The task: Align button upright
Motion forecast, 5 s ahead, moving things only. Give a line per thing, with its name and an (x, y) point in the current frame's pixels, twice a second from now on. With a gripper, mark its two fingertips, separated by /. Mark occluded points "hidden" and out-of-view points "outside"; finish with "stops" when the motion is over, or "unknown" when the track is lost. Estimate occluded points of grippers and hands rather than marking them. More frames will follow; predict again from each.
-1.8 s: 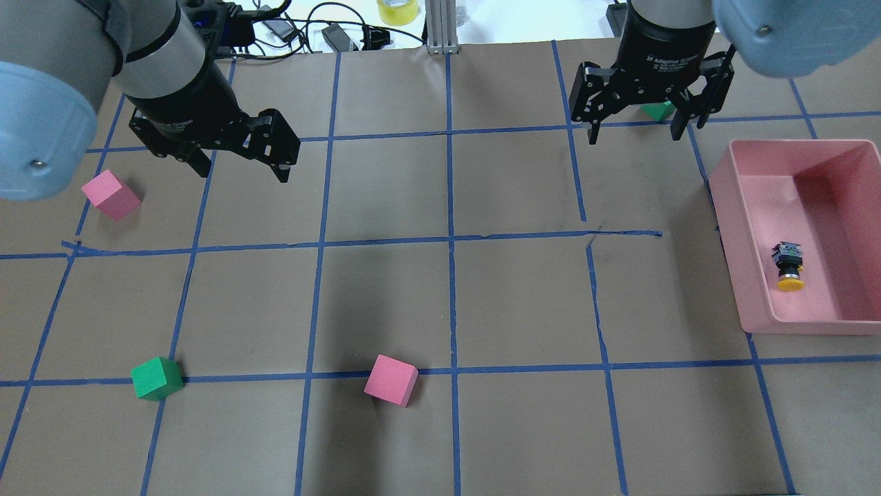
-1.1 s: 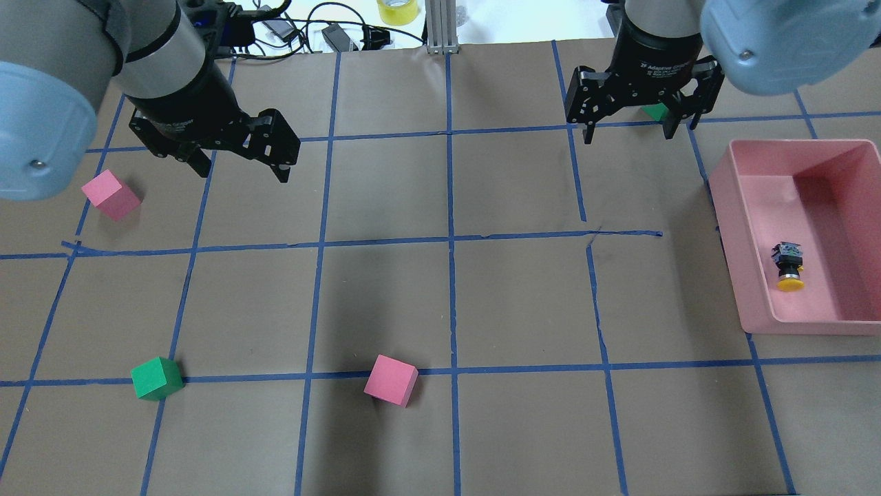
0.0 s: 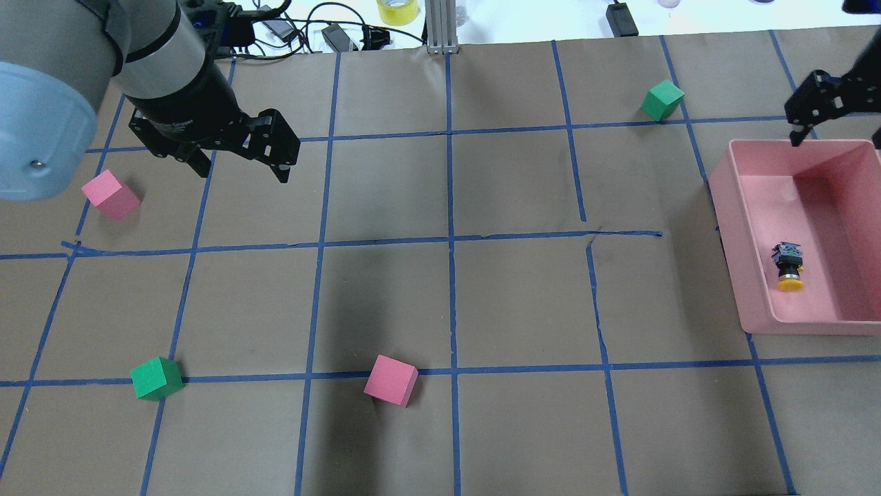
robot's right gripper: (793, 140)/(869, 143) (813, 205)/(877, 208) (797, 229)/(857, 233) (792, 234)/(851, 238) (792, 239)/(852, 242) (781, 247)/(837, 252) (773, 248)/(828, 253) (770, 253)/(825, 257) (768, 257)/(823, 262) stops

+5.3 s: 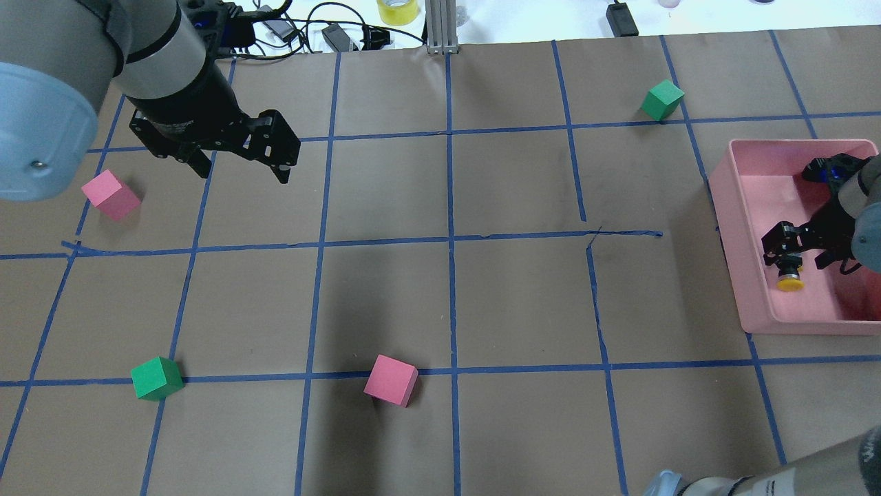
robot's left gripper: (210, 172)/(283, 176) (210, 172)/(283, 176) (210, 172)/(283, 176) (210, 172)/(283, 176) (210, 172)/(283, 176) (214, 166)/(286, 170) (210, 177)/(283, 181) (211, 194)/(285, 198) (205, 190)/(280, 194) stops
robot's right gripper: (768, 260)/(818, 264) (781, 263)/(806, 265) (792, 263)/(810, 264) (809, 248)/(818, 248) (815, 219)/(816, 219) (791, 225)/(809, 226) (766, 242)/(818, 248) (762, 250)/(813, 255) (760, 257)/(810, 261) (760, 258)/(809, 261) (785, 263)/(809, 264)

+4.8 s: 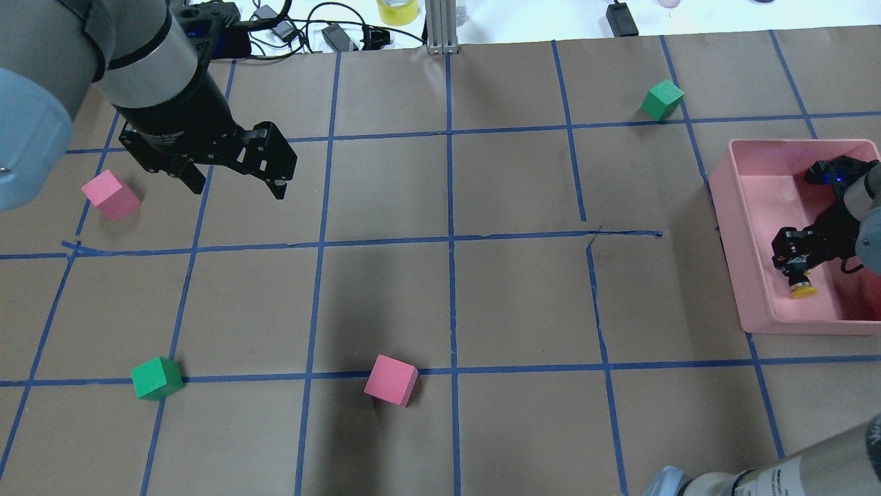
black push button with yellow cap: (797, 274) (809, 273) (797, 252) (770, 218) (699, 192) (564, 212) (482, 235) (462, 254) (442, 274) (438, 282) (442, 282)
robot's left gripper: (203, 188)/(279, 192) (202, 188)/(278, 192) (201, 187)/(277, 191) (201, 187)/(276, 192) (200, 187)/(276, 191) (200, 186)/(276, 191) (187, 175)/(264, 181) (187, 162)/(263, 169) (197, 161)/(271, 165) (220, 161)/(291, 164) (256, 176)/(324, 176)
robot's right gripper: (775, 262)/(809, 263) (790, 263)/(814, 264) (810, 241)/(835, 242) (798, 202)/(825, 203) (674, 177)/(699, 174) (528, 193)/(552, 190) (449, 228)/(472, 227) (428, 253)/(450, 252) (423, 266)/(445, 266) (425, 271)/(448, 271) (418, 260)/(465, 259)

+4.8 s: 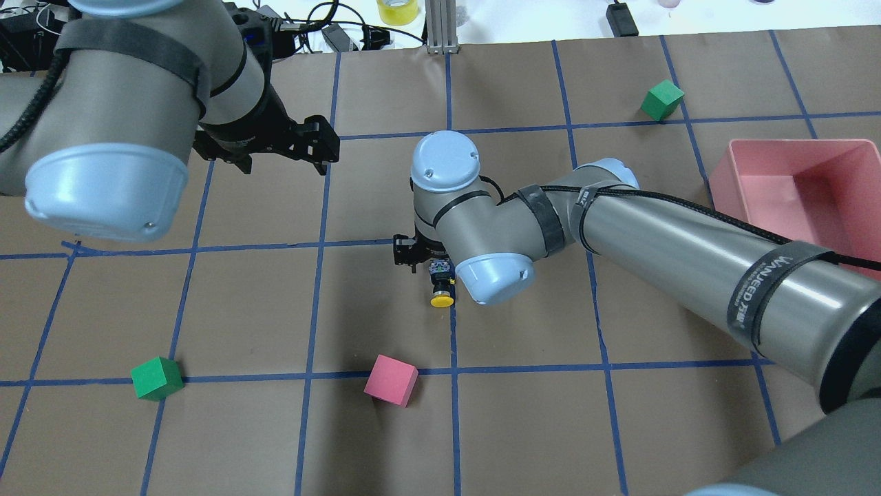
robot's left gripper: (250, 166)/(319, 167) (267, 198)/(334, 196) (323, 230)/(385, 225) (372, 256)/(430, 250) (394, 266)/(447, 260) (407, 285)/(459, 281) (414, 291)/(463, 288) (420, 291)/(459, 290) (433, 283)/(450, 283) (436, 268)/(454, 268) (430, 270)/(448, 266)
robot's right gripper: (417, 267)/(458, 267) (471, 227)/(523, 223) (589, 188)/(649, 176) (626, 137)/(700, 122) (626, 115)/(704, 103) (621, 110)/(700, 100) (621, 106)/(700, 98) (623, 108)/(704, 102) (620, 113)/(702, 113) stops

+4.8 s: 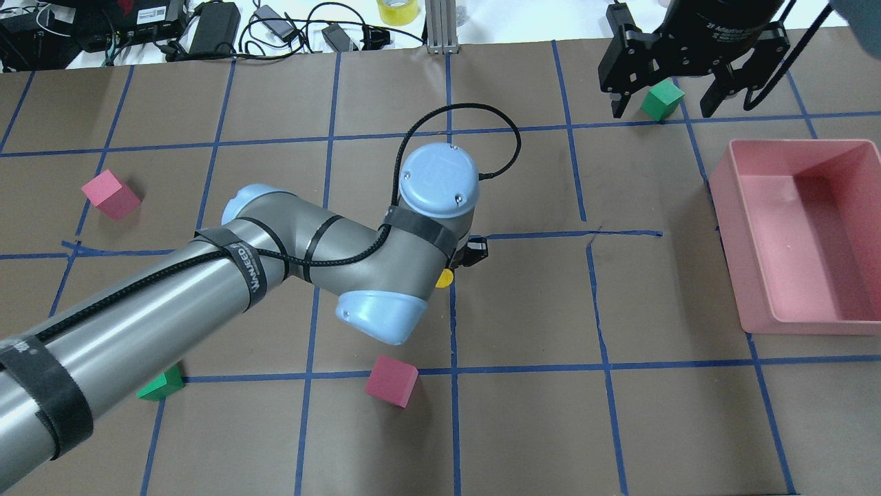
black push button with yellow cap: (443, 266) (446, 263) (448, 260) (448, 246) (448, 229) stops
robot's left gripper: (429, 267)/(448, 266) (441, 273)/(457, 263) (441, 270)/(453, 256) (439, 239)/(449, 224) (439, 229)/(446, 214) (446, 232)/(453, 216) (446, 233)/(453, 217) (430, 229)/(448, 189) (389, 205)/(421, 162) (327, 191)/(383, 164) (281, 178)/(347, 176)

